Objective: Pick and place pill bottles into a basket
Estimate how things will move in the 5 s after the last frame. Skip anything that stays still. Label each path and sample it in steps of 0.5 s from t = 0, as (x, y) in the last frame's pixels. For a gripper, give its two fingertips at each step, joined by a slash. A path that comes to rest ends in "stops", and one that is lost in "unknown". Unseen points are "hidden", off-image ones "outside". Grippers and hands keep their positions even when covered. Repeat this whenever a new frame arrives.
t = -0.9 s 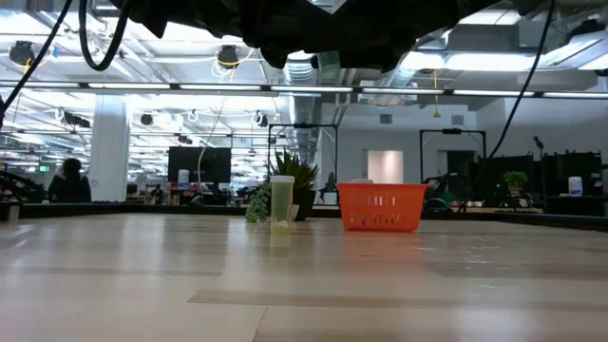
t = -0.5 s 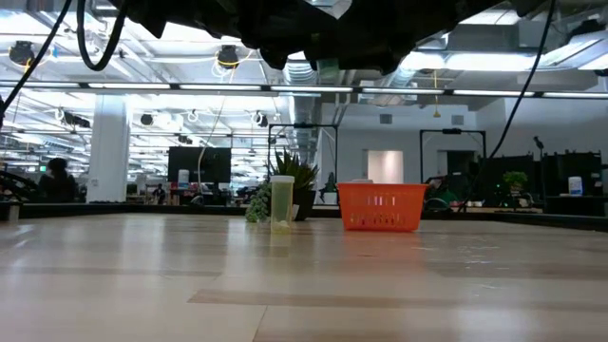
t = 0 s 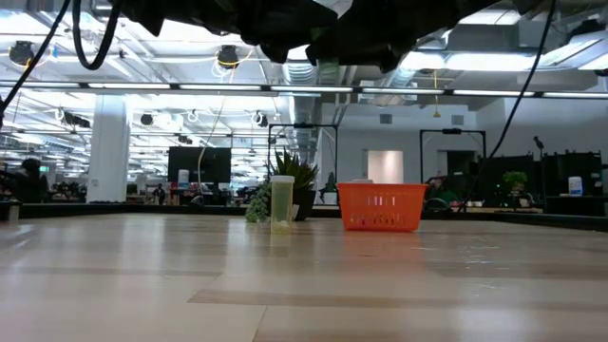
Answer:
green translucent pill bottle: (326, 46) (325, 46) (337, 57) (371, 118) (381, 146) (383, 157) (384, 195) (385, 210) stops
robot's left gripper: (338, 31)/(336, 22) (344, 2)/outside outside (282, 22)/(290, 9) (279, 35)/(287, 23) (279, 34)/(287, 23) (280, 31)/(289, 18) (274, 19)/(283, 5) (248, 5)/outside (245, 10)/outside (246, 10)/outside
robot's right gripper: (309, 56)/(311, 61) (309, 57)/(312, 61) (324, 72)/(327, 75) (354, 132)/(360, 133) (368, 156)/(374, 158) (370, 170)/(377, 172) (368, 171)/(380, 173) (343, 101)/(351, 106) (303, 110)/(312, 118) (276, 143)/(293, 146) (279, 163)/(297, 163)

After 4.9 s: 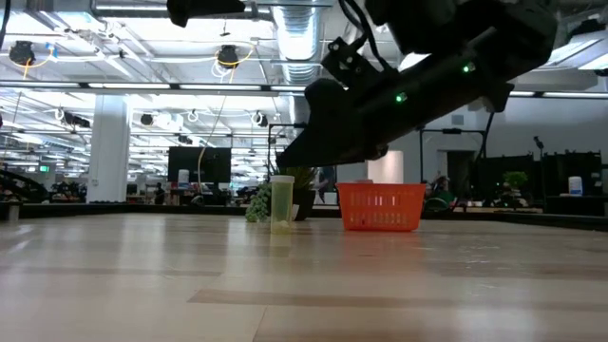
yellow translucent pill bottle: (281, 204) (281, 204) (281, 204) (281, 204) (281, 204) (281, 202) (322, 147) (369, 127) (387, 168) (388, 189) (390, 198)
robot's left gripper: (246, 10)/outside (246, 10)/outside (246, 10)/outside (246, 10)/outside (246, 10)/outside (246, 9)/outside (246, 9)/outside (246, 9)/outside (246, 10)/outside (246, 10)/outside outside
robot's right gripper: (279, 162)/(297, 162) (278, 175)/(293, 175) (275, 178)/(288, 179) (275, 179)/(286, 180) (278, 180)/(284, 180) (278, 180)/(284, 180) (297, 120)/(301, 123) (377, 97)/(378, 102) (381, 147)/(383, 148) (377, 167)/(382, 167) (378, 108)/(382, 115)

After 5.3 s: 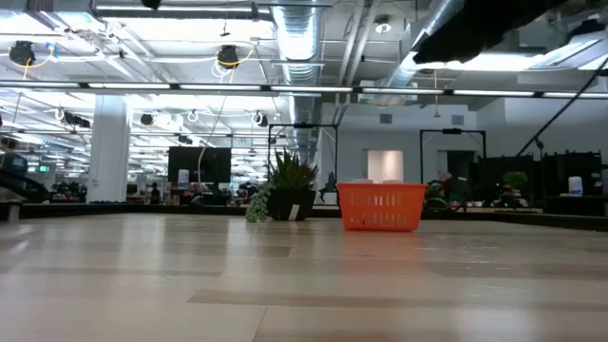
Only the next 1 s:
robot's left gripper: outside (197, 32)/(195, 14) (178, 74)/(173, 58)
robot's right gripper: (414, 56)/(409, 66) (474, 87)/(467, 95) (480, 53)/(459, 72)

